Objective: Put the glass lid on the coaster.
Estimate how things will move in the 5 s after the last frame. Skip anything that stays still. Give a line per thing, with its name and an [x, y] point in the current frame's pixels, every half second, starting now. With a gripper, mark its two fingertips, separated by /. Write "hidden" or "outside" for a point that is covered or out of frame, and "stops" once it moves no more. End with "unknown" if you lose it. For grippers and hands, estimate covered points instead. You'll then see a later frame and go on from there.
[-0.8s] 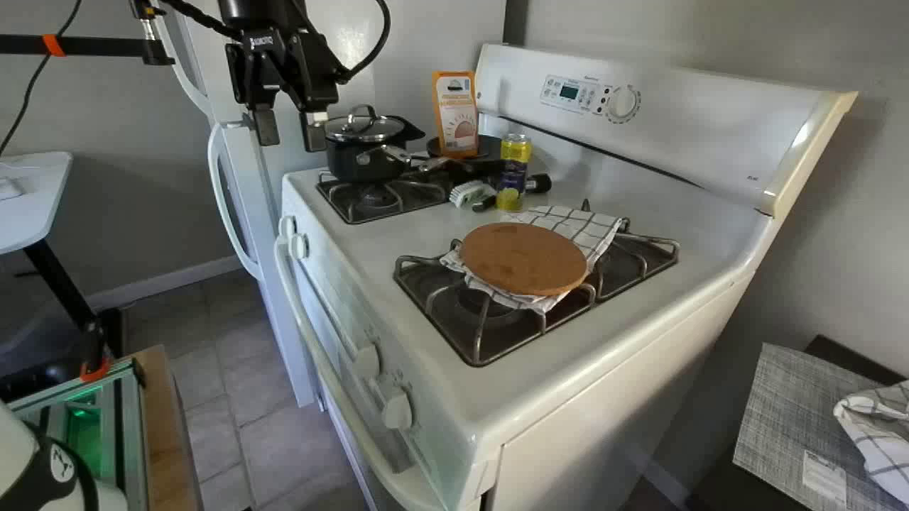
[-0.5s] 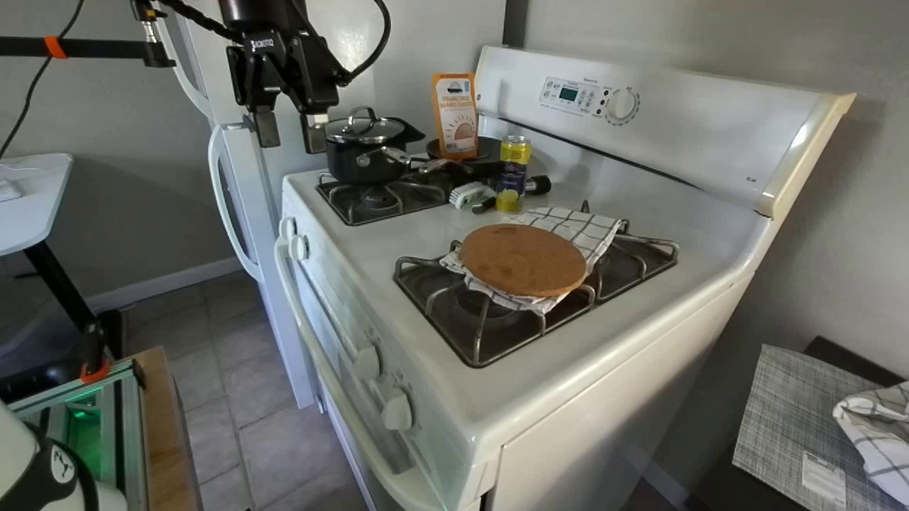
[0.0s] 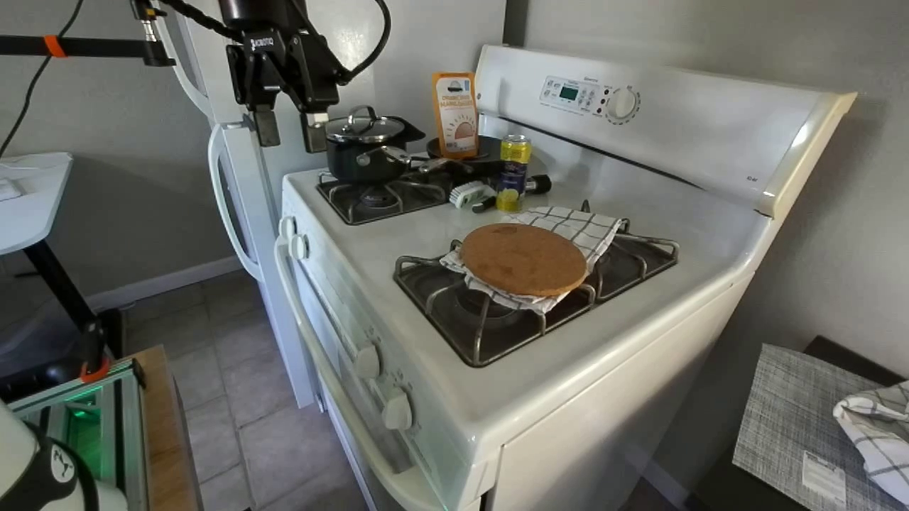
gripper: [319, 152]/[275, 148] [329, 145]/[285, 141] [398, 85]/[351, 90] [418, 81]/[374, 77] [420, 78]/[376, 74] [398, 91]/[360, 81] [385, 107]/[351, 94] [382, 113]/[347, 102] [381, 117]/[346, 106] [372, 128]/[342, 119] [361, 126]/[338, 122]

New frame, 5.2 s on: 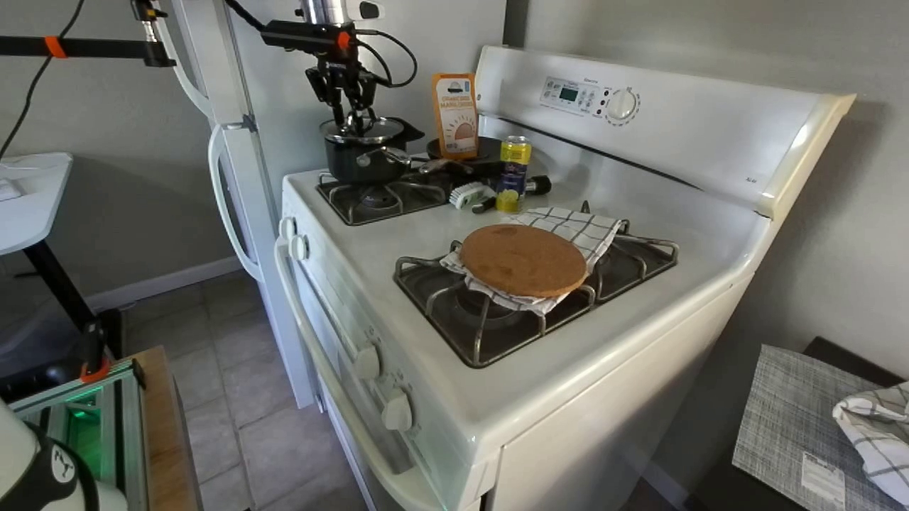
glass lid: [364, 128] [364, 128] [364, 125] [368, 108] [375, 82] [395, 86] [425, 94] [470, 111] [501, 137] [509, 179] [519, 218]
gripper: [361, 126]/[343, 123] [362, 125]/[354, 123] [362, 123]/[355, 122] [366, 107]/[359, 106] [371, 79]/[365, 76] [385, 81]/[380, 77] [417, 89]/[412, 85] [458, 98]/[454, 94] [488, 134]/[485, 129] [487, 186]/[485, 179] [505, 208]/[504, 202]

